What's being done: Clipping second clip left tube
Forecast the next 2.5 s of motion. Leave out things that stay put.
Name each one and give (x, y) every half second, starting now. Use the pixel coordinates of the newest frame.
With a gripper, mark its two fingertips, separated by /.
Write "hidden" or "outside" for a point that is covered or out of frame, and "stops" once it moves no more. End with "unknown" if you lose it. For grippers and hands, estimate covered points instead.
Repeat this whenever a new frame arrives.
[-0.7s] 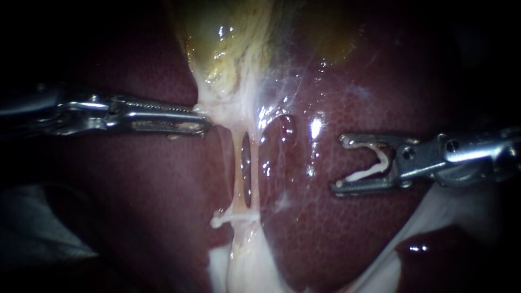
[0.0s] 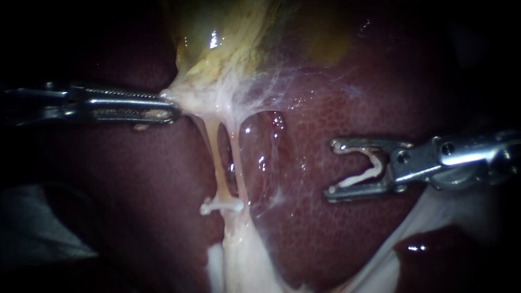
white surgical clip: (360, 167) (299, 188) (253, 193) (247, 194) (234, 203) (221, 212)
right gripper: (332, 145)/(326, 195) (270, 167)/(265, 216) (228, 174)/(222, 218) (223, 177)/(219, 218) (206, 186)/(205, 228) (190, 194)/(191, 238)

